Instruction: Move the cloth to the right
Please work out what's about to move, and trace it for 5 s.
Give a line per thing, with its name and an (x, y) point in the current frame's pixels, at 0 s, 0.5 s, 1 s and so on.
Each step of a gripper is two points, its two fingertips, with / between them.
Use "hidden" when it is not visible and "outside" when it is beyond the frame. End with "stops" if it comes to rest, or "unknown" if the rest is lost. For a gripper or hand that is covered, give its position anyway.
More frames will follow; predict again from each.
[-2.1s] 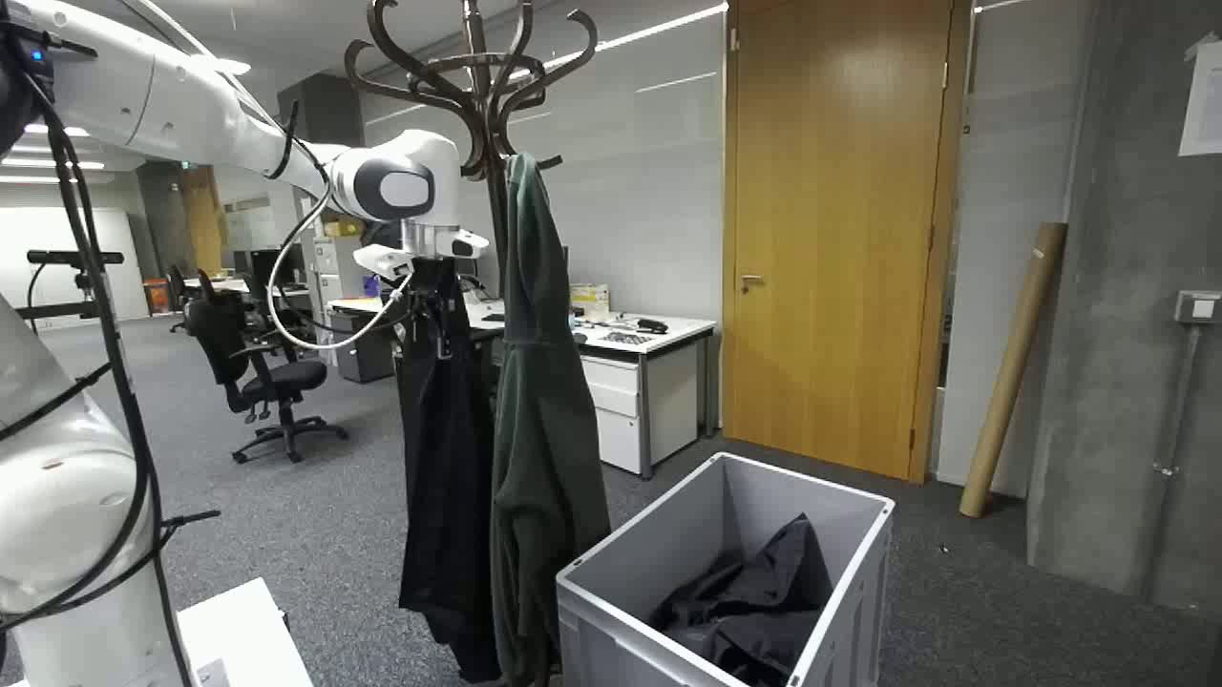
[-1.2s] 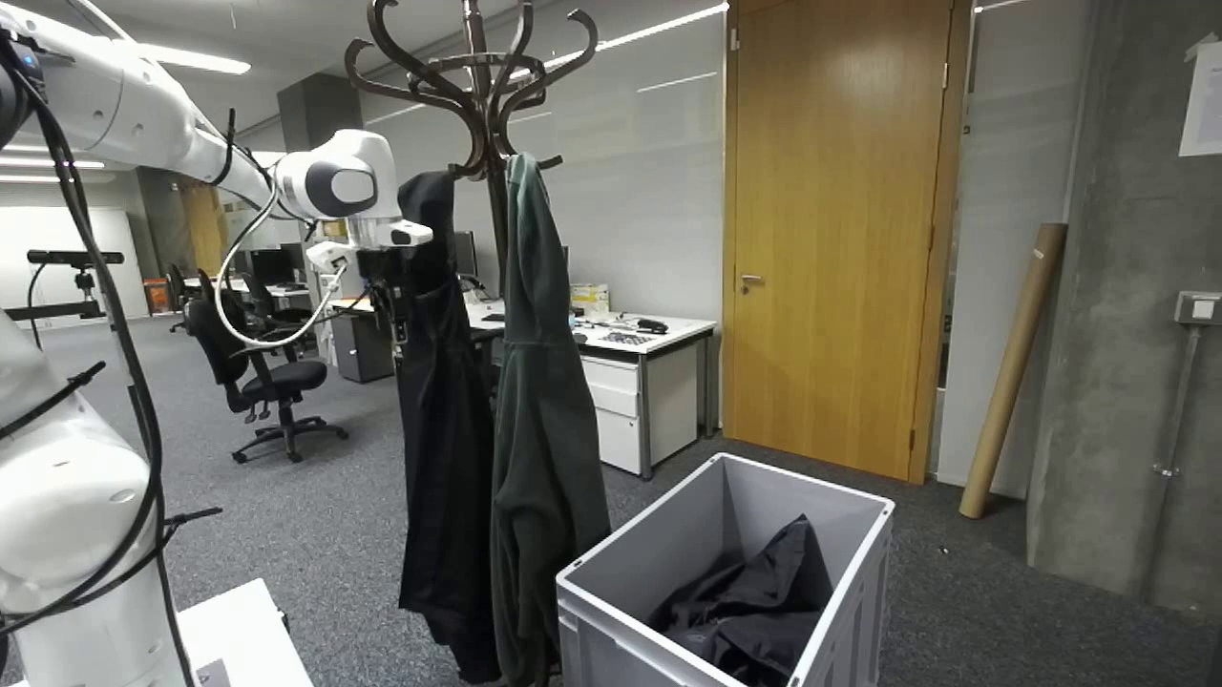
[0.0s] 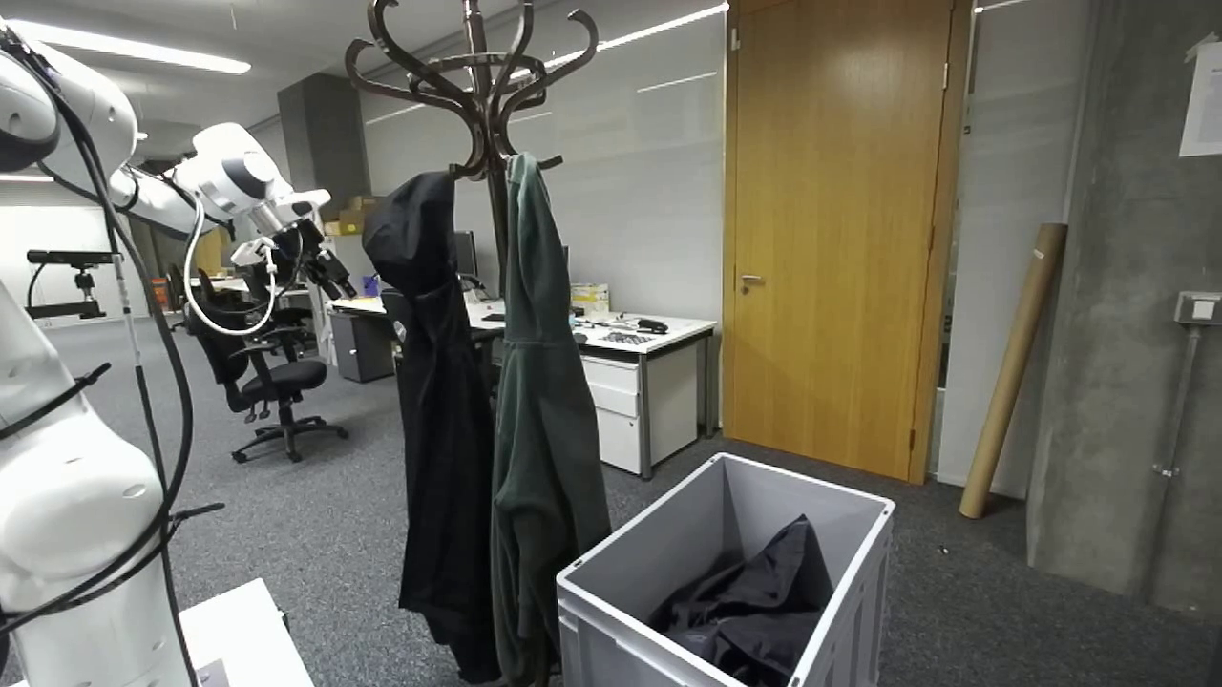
gripper: (357, 297)/(340, 297) (372, 279)/(353, 282) (388, 262)/(371, 267) (376, 245)/(366, 250) (355, 214)/(355, 216) (371, 194)/(372, 193) (395, 195)/(394, 192) (405, 195)/(400, 191) (412, 190)/(409, 188) (412, 189)/(412, 189) (399, 180)/(399, 180)

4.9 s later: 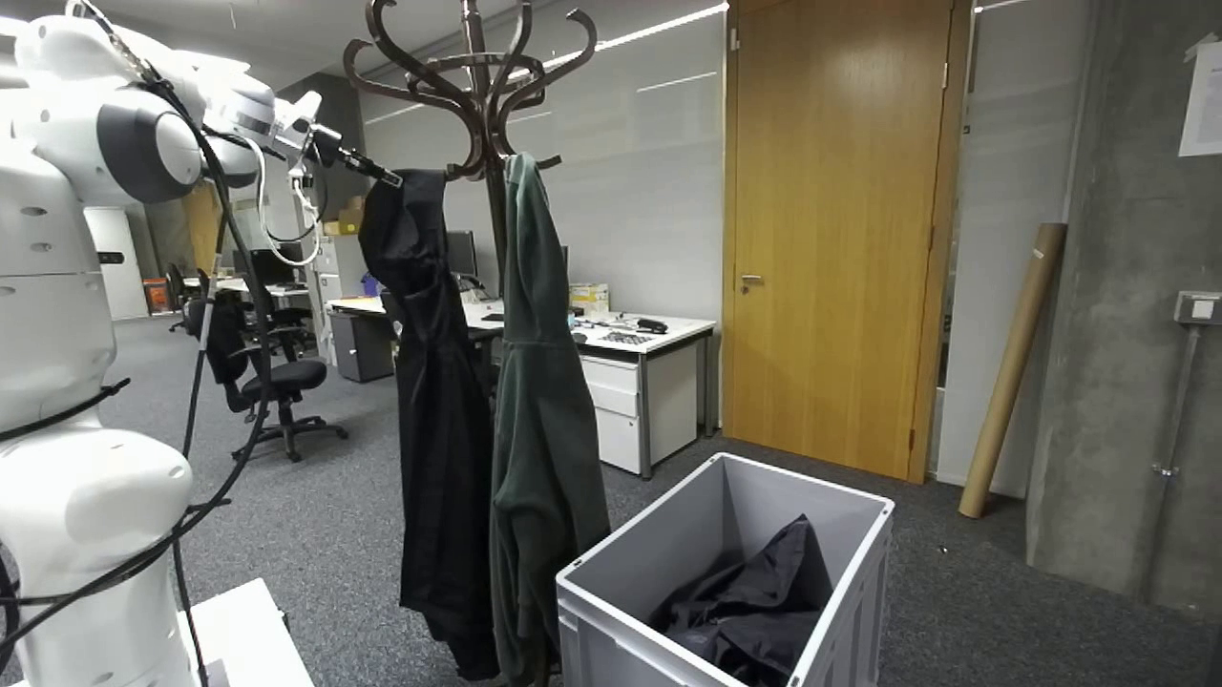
black hoodie: (437, 422) (418, 441) (367, 458) (331, 462) (377, 455) (400, 458) (383, 457) (372, 455) (400, 455) (416, 443) (417, 429)
gripper: (402, 181)/(402, 181) (379, 186)/(379, 186) (349, 210)/(350, 210) (327, 214)/(327, 214) (361, 206)/(360, 206) (368, 209)/(368, 209) (368, 209)/(367, 209) (368, 213)/(367, 213) (388, 206)/(387, 206) (398, 180)/(397, 181) (400, 165)/(400, 166)

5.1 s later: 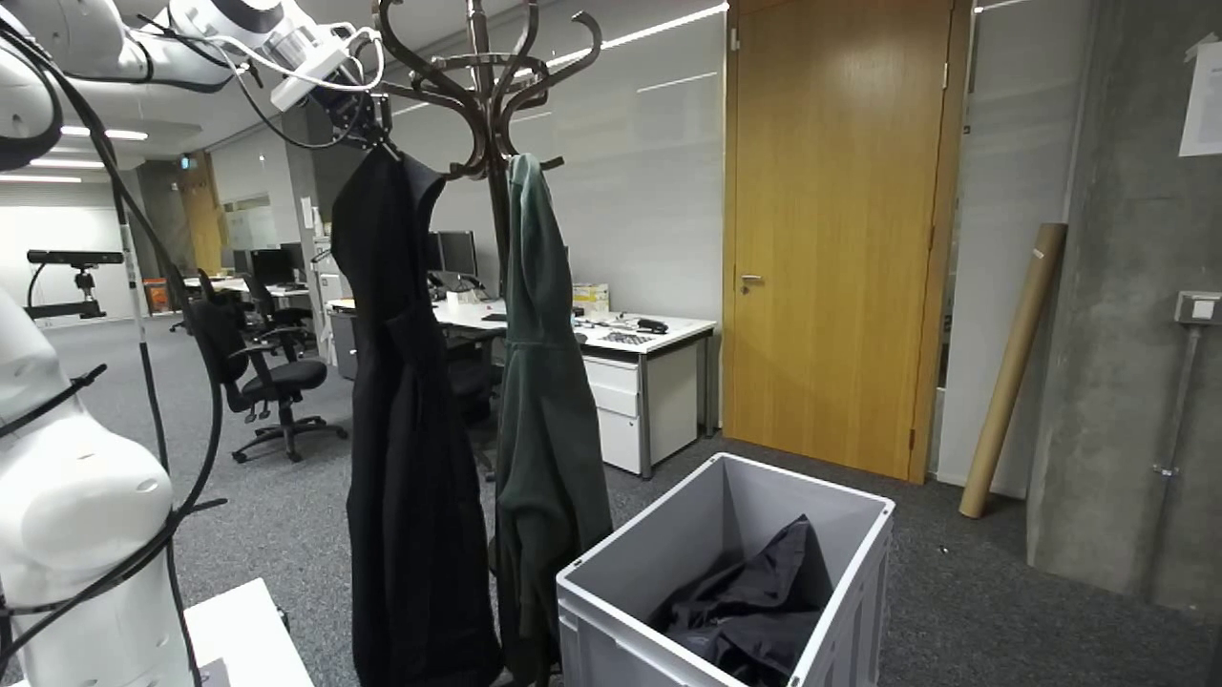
black hoodie: (414, 426) (432, 422) (439, 418) (442, 419) (446, 420) (450, 425) (453, 428) stops
gripper: (401, 160)/(401, 160) (408, 145)/(408, 145) (417, 131)/(416, 131) (423, 130)/(423, 131) (428, 140)/(428, 140) (433, 148)/(432, 148) (436, 151)/(435, 151) (447, 142)/(427, 153) (450, 133)/(411, 154) (425, 128)/(383, 150) (369, 127)/(334, 151)

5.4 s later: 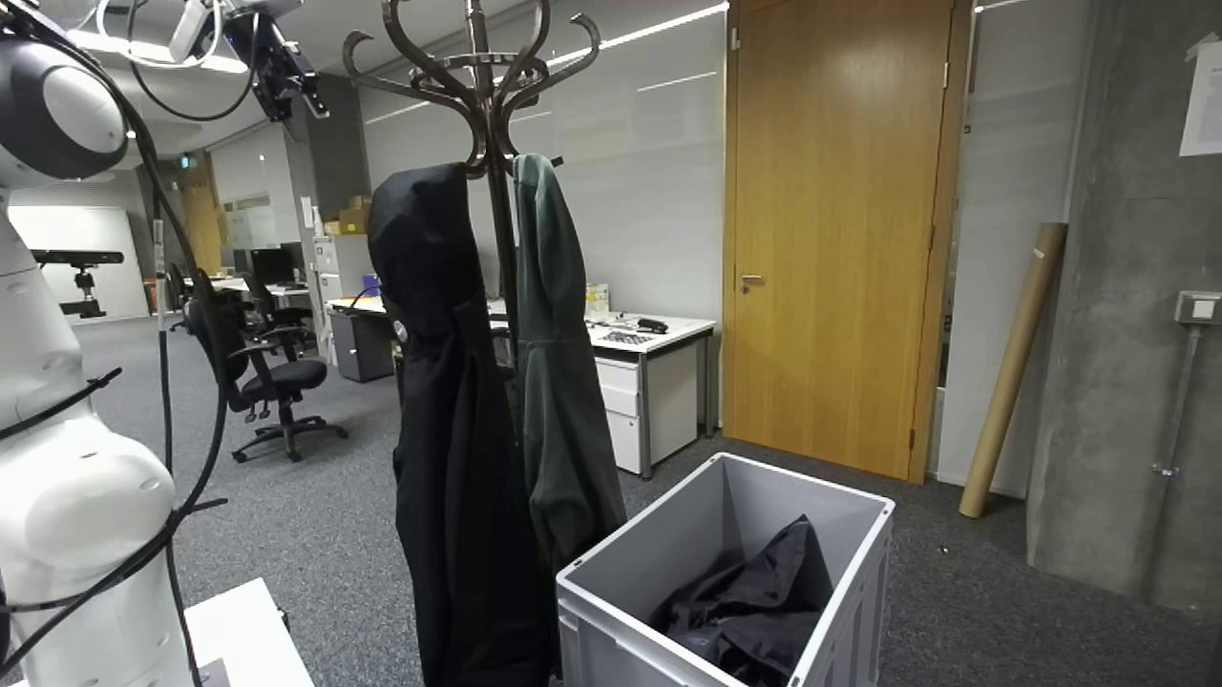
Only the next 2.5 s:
gripper: (327, 119)/(305, 141) (274, 106)/(269, 121) (241, 98)/(240, 111) (243, 126)/(231, 145) (273, 149)/(249, 166) (288, 155)/(264, 169)

